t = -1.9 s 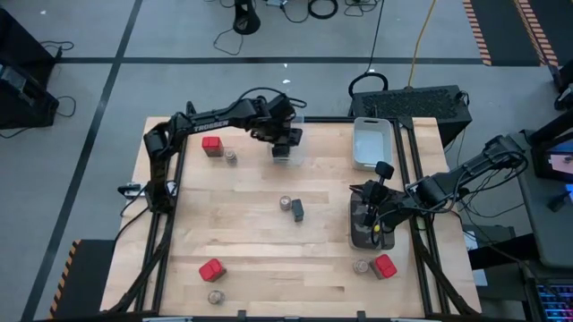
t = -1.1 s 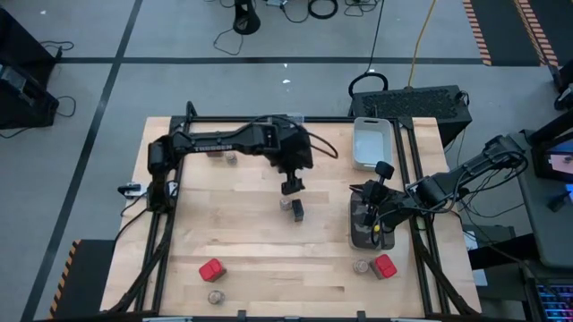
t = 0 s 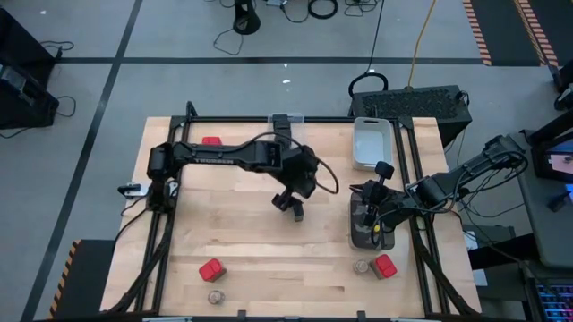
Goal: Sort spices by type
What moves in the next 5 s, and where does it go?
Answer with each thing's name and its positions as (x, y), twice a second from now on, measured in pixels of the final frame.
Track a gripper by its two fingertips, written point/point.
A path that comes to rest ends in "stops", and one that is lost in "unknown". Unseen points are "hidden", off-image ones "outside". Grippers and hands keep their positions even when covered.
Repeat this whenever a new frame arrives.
black rectangular spice tin: (297, 210) (297, 210) (297, 210) (297, 210) (298, 210) (304, 199) (301, 152) (296, 115) (296, 114) (296, 122) (295, 126)
robot's left gripper: (316, 183)/(303, 202) (313, 204)/(297, 219) (311, 205)/(294, 218) (309, 206)/(292, 219) (304, 207)/(295, 214) (309, 199)/(303, 205) (311, 142)/(309, 151) (288, 94)/(296, 95) (296, 108)/(304, 109) (290, 112)/(298, 113) (288, 118)/(296, 119)

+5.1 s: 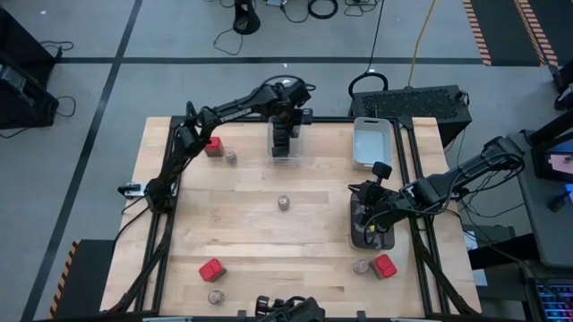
robot's left gripper: (287, 120)/(295, 120) (288, 117)/(297, 117) (288, 116)/(296, 117) (285, 118)/(296, 119) (288, 114)/(300, 117) (293, 105)/(305, 111) (285, 111)/(297, 122) (245, 119)/(257, 133) (219, 144)/(230, 158) (236, 177)/(241, 191) (245, 185)/(249, 199)
robot's right gripper: (349, 187)/(349, 187) (349, 187)/(349, 187) (349, 187)/(349, 187) (349, 187)/(349, 187) (349, 187)/(349, 187) (349, 187)/(349, 187) (348, 187)/(348, 187) (342, 187)/(342, 187) (336, 181)/(336, 181) (313, 191)/(313, 191) (310, 188)/(310, 188)

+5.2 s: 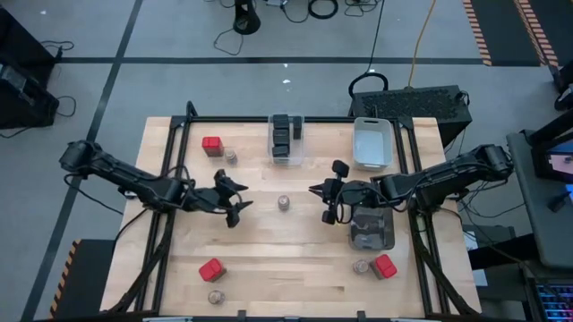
robot's left gripper: (249, 188)/(254, 202) (265, 200)/(267, 216) (255, 184)/(258, 199) (250, 182)/(252, 196) stops
robot's right gripper: (310, 189)/(310, 188) (312, 209)/(313, 202) (312, 200)/(313, 190) (287, 197)/(289, 182) (278, 203)/(280, 188) (279, 206)/(281, 191) (281, 207)/(283, 192) (281, 203)/(282, 195) (291, 194)/(292, 185) (322, 154)/(326, 145) (347, 124)/(353, 117)

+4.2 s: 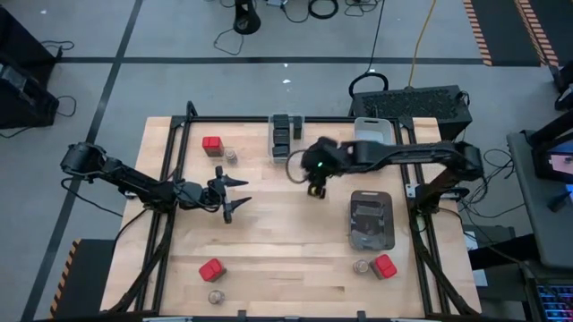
robot's right gripper: (305, 175)/(307, 166) (335, 140)/(340, 133) (356, 122)/(363, 117) (359, 131)/(366, 126) (359, 131)/(366, 127) (358, 135)/(365, 132) (356, 135)/(365, 131) (356, 134)/(367, 129) (347, 130)/(357, 123) (327, 155)/(332, 145) (311, 184)/(313, 169)

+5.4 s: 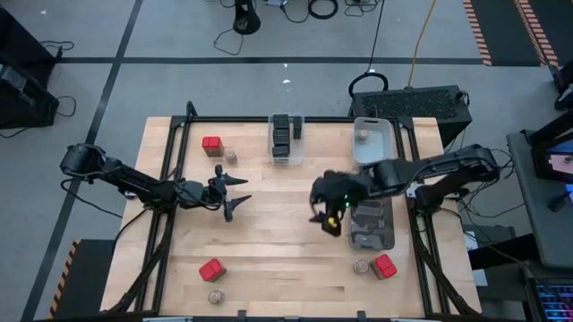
robot's right gripper: (309, 220)/(311, 204) (330, 270)/(328, 254) (353, 273)/(348, 257) (361, 279)/(355, 263) (364, 276)/(358, 260) (364, 273)/(358, 257) (367, 273)/(361, 257) (365, 273)/(360, 260) (361, 272)/(357, 262) (327, 244)/(324, 234) (335, 178)/(335, 169)

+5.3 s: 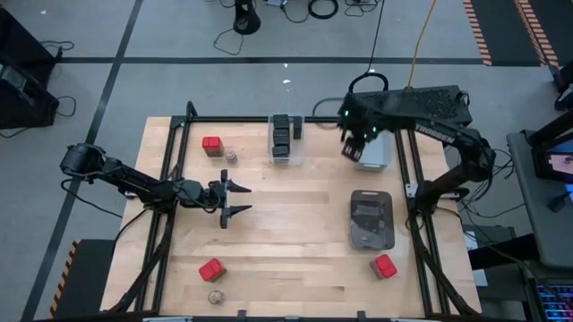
robot's left gripper: (252, 192)/(252, 206) (252, 191)/(252, 206) (252, 192)/(252, 207) (252, 192)/(252, 207) (252, 192)/(252, 207) (252, 192)/(252, 207) (252, 191)/(252, 206) (252, 191)/(252, 206) (252, 191)/(252, 206) (251, 186)/(252, 201) (237, 170)/(245, 182)
robot's right gripper: (349, 146)/(354, 138) (366, 130)/(373, 125) (373, 134)/(380, 130) (372, 138)/(379, 134) (370, 137)/(377, 133) (369, 139)/(375, 135) (367, 138)/(375, 132) (369, 141)/(379, 134) (363, 127)/(373, 121) (327, 123)/(337, 116) (301, 140)/(306, 129)

